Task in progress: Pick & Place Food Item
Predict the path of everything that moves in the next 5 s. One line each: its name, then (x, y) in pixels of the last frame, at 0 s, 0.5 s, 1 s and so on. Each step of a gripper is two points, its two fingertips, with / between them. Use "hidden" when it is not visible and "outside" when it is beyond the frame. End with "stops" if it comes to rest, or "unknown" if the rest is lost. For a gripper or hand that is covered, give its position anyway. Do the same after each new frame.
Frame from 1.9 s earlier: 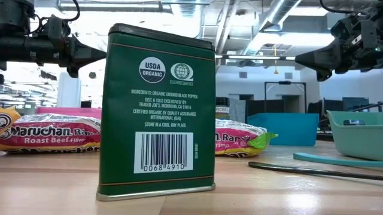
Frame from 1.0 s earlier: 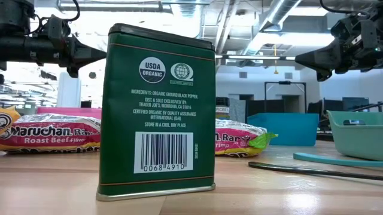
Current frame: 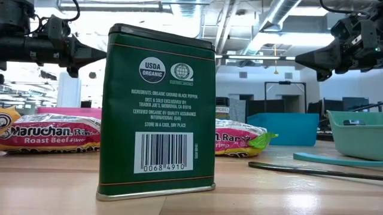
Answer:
robot's left gripper: (106, 56)/(106, 56) (106, 55)/(106, 55) (106, 56)/(106, 56) (106, 56)/(106, 56) (97, 14)/(97, 14) outside (94, 1)/(94, 1) (100, 6)/(100, 6) stops
robot's right gripper: (295, 60)/(295, 60) (295, 60)/(295, 60) (295, 60)/(295, 60) (294, 55)/(294, 55) (311, 1)/(311, 1) (308, 6)/(308, 7) (304, 24)/(304, 24) (280, 43)/(280, 43) (257, 57)/(257, 57) (249, 77)/(249, 77) (240, 91)/(240, 91)

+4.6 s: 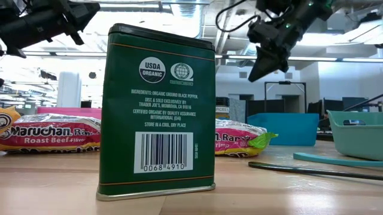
robot's right gripper: (248, 81)/(248, 81) (238, 92)/(238, 92) (228, 83)/(232, 87) (224, 78)/(228, 85) (217, 94)/(222, 98) (212, 108)/(218, 110) (210, 110)/(216, 113) stops

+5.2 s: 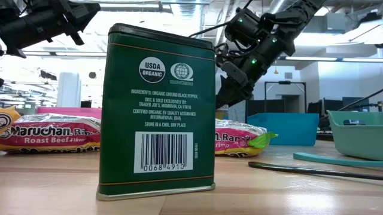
spice jar with yellow label: (220, 115) (219, 104) (223, 90) (240, 74) (254, 78) (266, 93) (275, 109) (278, 119) (279, 122) stops
robot's right gripper: (211, 108)/(215, 109) (207, 94)/(211, 97) (214, 79)/(218, 82) (232, 60)/(237, 62) (247, 69)/(252, 70) (258, 87)/(264, 86) (265, 97)/(272, 98) (268, 108)/(275, 108) (268, 110)/(276, 111) stops

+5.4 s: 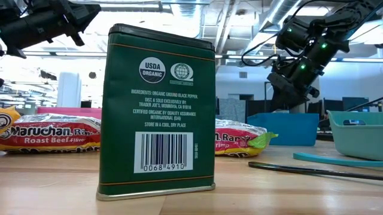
robot's right gripper: (269, 111)/(279, 112) (269, 111)/(279, 112) (267, 108)/(277, 110) (256, 92)/(267, 94) (247, 80)/(256, 85) (236, 63)/(243, 70) (225, 61)/(230, 66) (220, 70)/(226, 73) (259, 67)/(264, 75) (336, 73)/(346, 85) outside

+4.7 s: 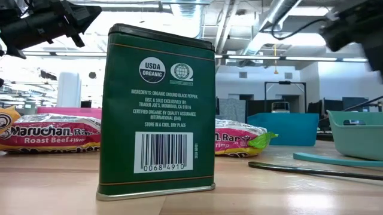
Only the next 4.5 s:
robot's right gripper: (381, 70)/outside outside outside outside outside outside outside outside outside outside

